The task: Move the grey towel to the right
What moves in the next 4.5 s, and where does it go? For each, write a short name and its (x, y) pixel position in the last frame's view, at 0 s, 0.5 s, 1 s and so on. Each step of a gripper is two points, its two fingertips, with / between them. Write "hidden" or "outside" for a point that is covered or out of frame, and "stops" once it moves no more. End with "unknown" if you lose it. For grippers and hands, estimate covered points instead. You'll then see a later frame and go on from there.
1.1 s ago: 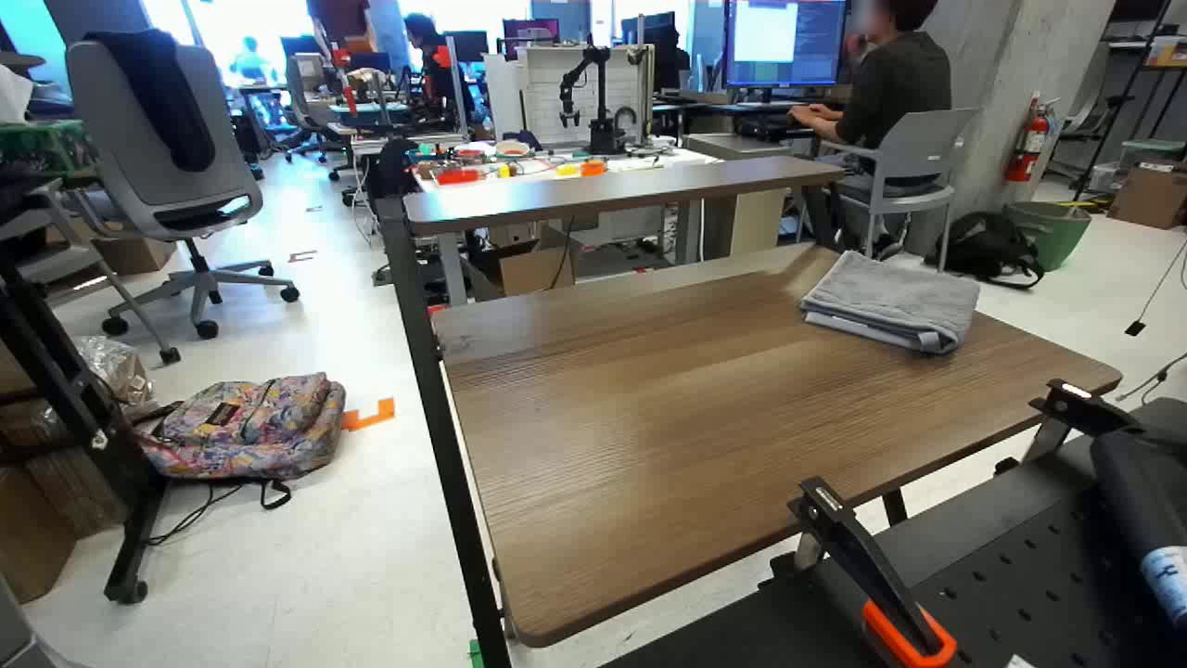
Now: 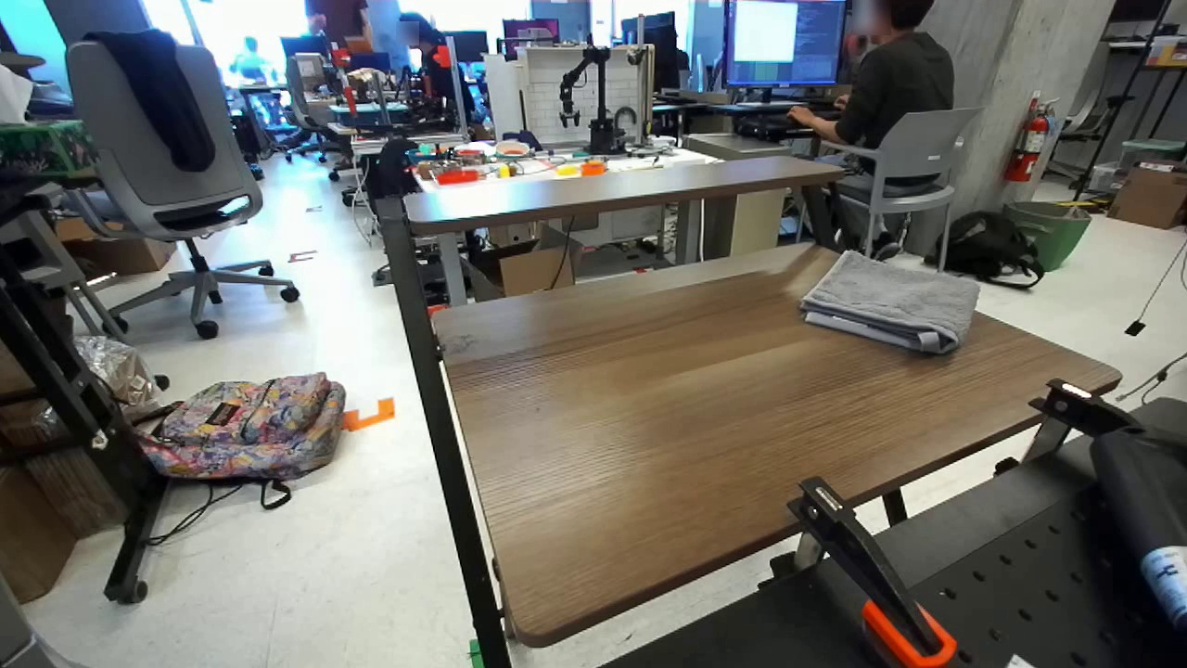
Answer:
folded grey towel: (890, 302) (890, 302) (890, 302) (890, 302) (890, 302) (886, 304) (838, 317) (757, 338) (667, 370) (634, 375)
gripper: outside (939, 114)/(826, 100) (935, 185)/(840, 184) (942, 215)/(857, 212) (963, 267)/(880, 262) (966, 311)/(883, 306) (917, 329)/(837, 325) (825, 363)/(744, 362) (738, 398)/(652, 401) (716, 366)/(627, 369)

